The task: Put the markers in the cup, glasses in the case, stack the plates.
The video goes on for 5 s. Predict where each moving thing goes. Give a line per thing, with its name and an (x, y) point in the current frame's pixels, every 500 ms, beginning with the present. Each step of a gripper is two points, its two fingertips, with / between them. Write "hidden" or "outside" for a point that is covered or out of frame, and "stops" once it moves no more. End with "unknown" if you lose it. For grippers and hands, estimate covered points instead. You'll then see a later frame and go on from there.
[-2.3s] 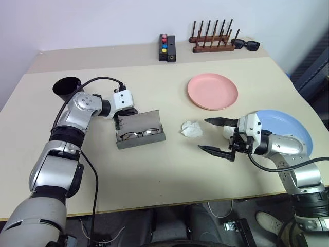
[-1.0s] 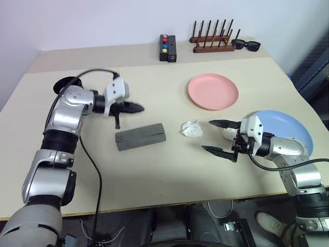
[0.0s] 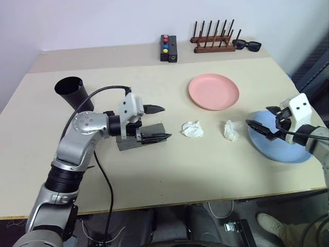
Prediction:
blue plate: (281, 137) (283, 137) (284, 138) (282, 134) (279, 125) (275, 107) (247, 88) (221, 87) (213, 91) stops
left gripper: (165, 109)/(172, 135) (170, 108)/(177, 132) (170, 121)/(173, 146) (172, 124)/(175, 149) (173, 122)/(177, 148) (173, 119)/(178, 146) (171, 119)/(177, 146) (168, 120)/(175, 146) (164, 120)/(173, 146) (162, 128)/(169, 154) (163, 126)/(169, 152)
right gripper: (266, 108)/(245, 120) (259, 126)/(240, 137) (256, 128)/(237, 139) (256, 131)/(244, 138) (256, 129)/(253, 131) (253, 112)/(249, 115) (228, 97)/(225, 99) (205, 99)/(204, 102) (205, 87)/(193, 108) (234, 95)/(218, 114) (235, 119)/(222, 134)

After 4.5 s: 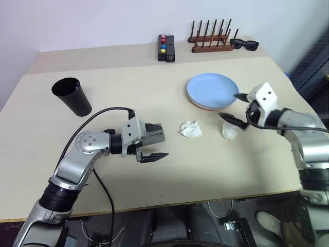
crumpled white tissue: (230, 130) (232, 130) (233, 125) (230, 114) (216, 95) (210, 93) (205, 97) stops
crumpled white tissue: (191, 129) (191, 129) (191, 129) (191, 129) (191, 129) (191, 129) (191, 129) (191, 129) (191, 129) (199, 117) (217, 92)
left gripper: (162, 128)/(169, 154) (163, 126)/(169, 152) (163, 124)/(170, 150) (161, 119)/(170, 143) (156, 104)/(171, 123) (154, 101)/(171, 118) (153, 104)/(169, 122) (152, 113)/(163, 134) stops
right gripper: (234, 95)/(218, 114) (235, 119)/(222, 134) (234, 120)/(223, 129) (228, 115)/(223, 118) (215, 96)/(210, 99) (212, 91)/(203, 99) (214, 82)/(200, 97) (210, 104)/(199, 123) (195, 118)/(187, 138) (195, 113)/(188, 129) (212, 89)/(208, 97)

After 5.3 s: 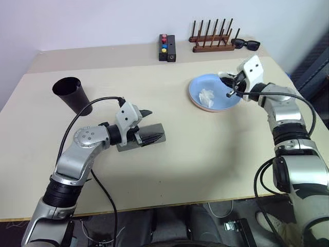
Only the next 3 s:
crumpled white tissue: (227, 78) (224, 93) (223, 99) (223, 99) (226, 100) stops
left gripper: (153, 112)/(164, 134) (152, 111)/(165, 132) (150, 110)/(164, 130) (133, 109)/(151, 127) (110, 129)/(128, 146) (106, 136)/(125, 153) (110, 136)/(130, 152)
right gripper: (223, 75)/(220, 78) (227, 81)/(216, 90) (225, 68)/(209, 85) (231, 105)/(217, 123) (248, 122)/(232, 138) (253, 126)/(236, 141) (258, 125)/(241, 138)

